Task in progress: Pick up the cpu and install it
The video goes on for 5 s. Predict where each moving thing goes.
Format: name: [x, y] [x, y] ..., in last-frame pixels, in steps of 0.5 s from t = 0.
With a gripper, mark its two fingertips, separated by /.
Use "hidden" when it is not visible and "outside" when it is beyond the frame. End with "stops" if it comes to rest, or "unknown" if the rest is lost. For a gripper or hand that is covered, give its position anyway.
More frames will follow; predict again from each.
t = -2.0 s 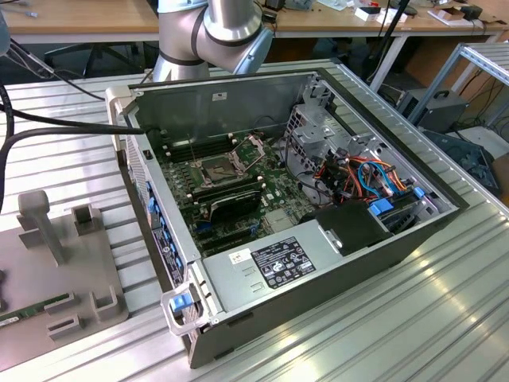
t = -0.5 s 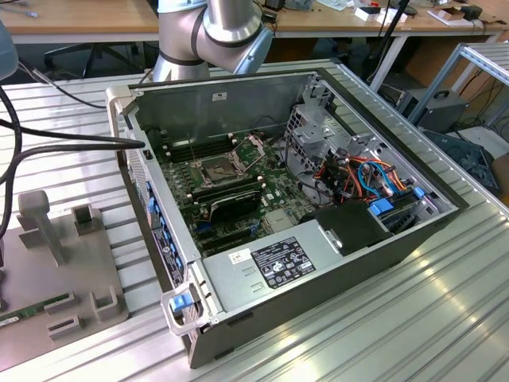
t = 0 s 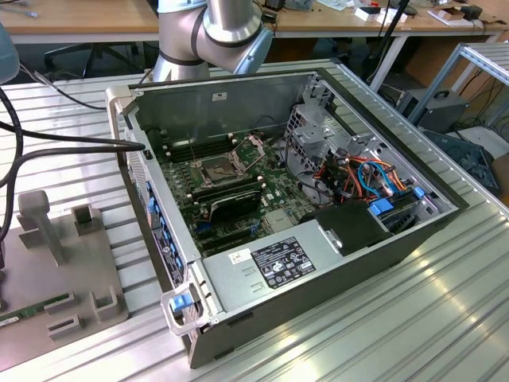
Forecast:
gripper: outside outside outside outside outside outside outside stops

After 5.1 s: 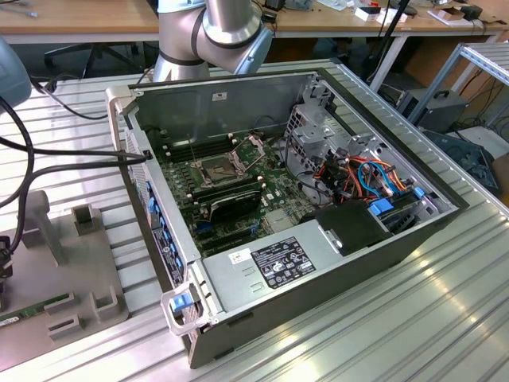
gripper: [2, 288]/outside [3, 288]/outside [2, 288]/outside [2, 288]/outside [0, 289]/outside [0, 289]/outside outside outside outside outside outside

